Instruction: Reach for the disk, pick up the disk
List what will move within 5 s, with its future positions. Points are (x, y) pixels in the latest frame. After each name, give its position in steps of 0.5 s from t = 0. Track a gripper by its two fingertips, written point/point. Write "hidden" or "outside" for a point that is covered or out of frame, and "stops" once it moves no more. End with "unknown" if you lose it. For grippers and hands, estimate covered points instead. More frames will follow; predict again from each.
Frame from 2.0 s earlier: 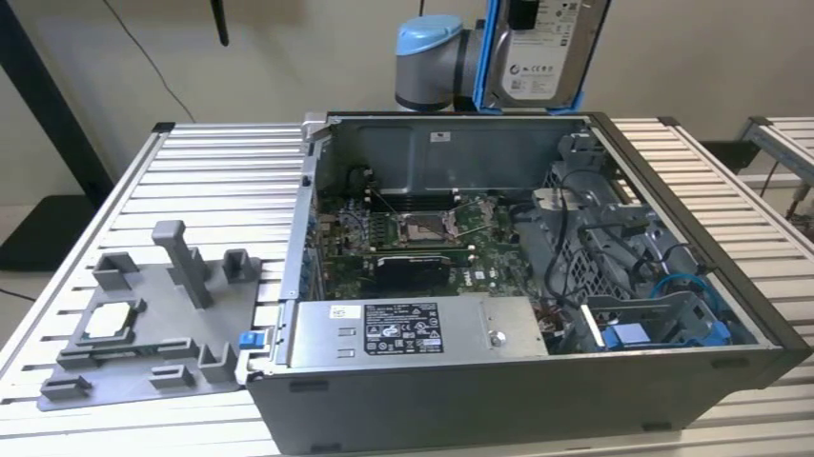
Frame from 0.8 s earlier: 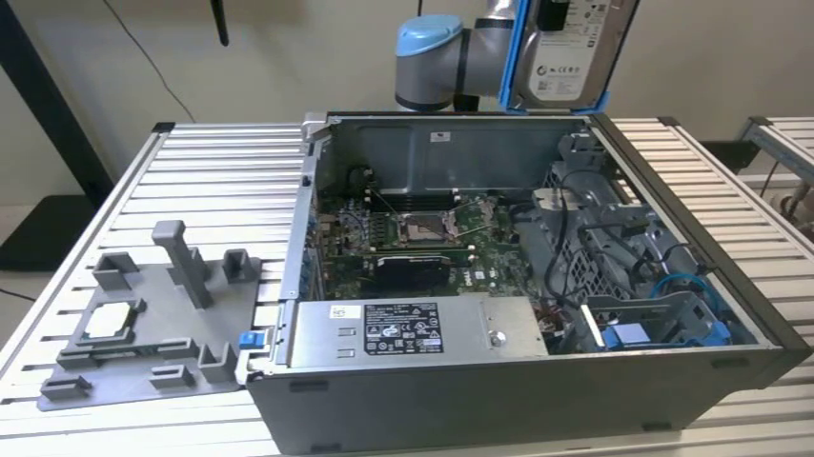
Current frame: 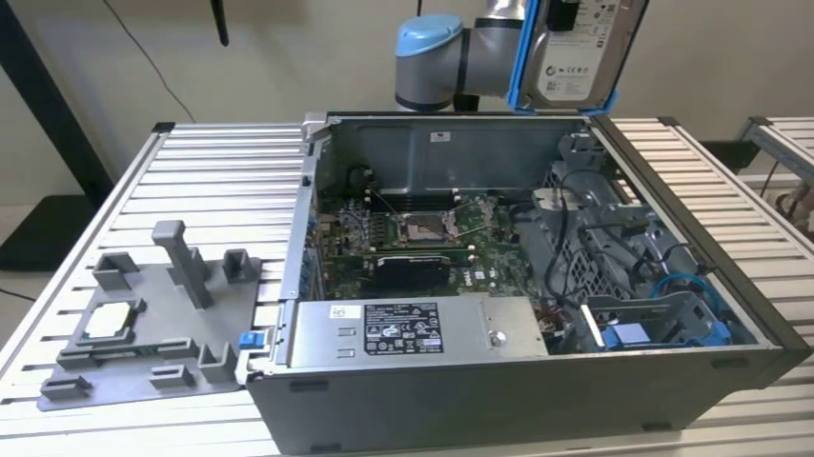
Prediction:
hard disk in blue caddy: (581, 32) (582, 32) (582, 32) (585, 33) (590, 36) (601, 42) (613, 51) (626, 61) (639, 71) (652, 81) (667, 95)
gripper: (564, 45)/(564, 45) (564, 45)/(564, 45) (564, 45)/(564, 45) (567, 47)/(567, 47) (572, 51)/(572, 51) (580, 59)/(580, 59) (588, 68)/(588, 68) (598, 80)/(598, 80) (608, 92)/(608, 92) (622, 108)/(622, 108) (634, 123)/(634, 123)

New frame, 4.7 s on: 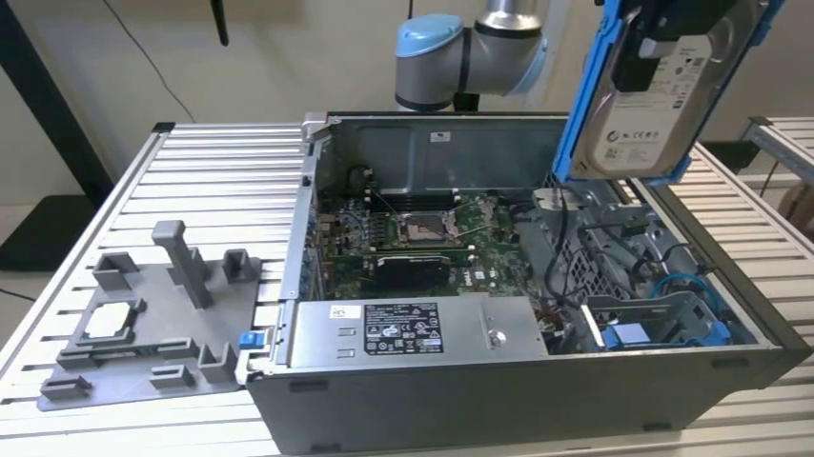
hard disk in blue caddy: (658, 85) (674, 102) (691, 118) (707, 135) (709, 148) (711, 161) (713, 174) (714, 184) (715, 194) (713, 200) (712, 203)
gripper: (627, 114)/(627, 114) (639, 129)/(639, 129) (653, 146)/(653, 146) (667, 165)/(667, 165) (673, 180)/(673, 180) (673, 190)/(673, 190) (674, 198)/(674, 198) (674, 206)/(674, 206) (676, 214)/(676, 214) (675, 221)/(675, 221) (674, 223)/(674, 223)

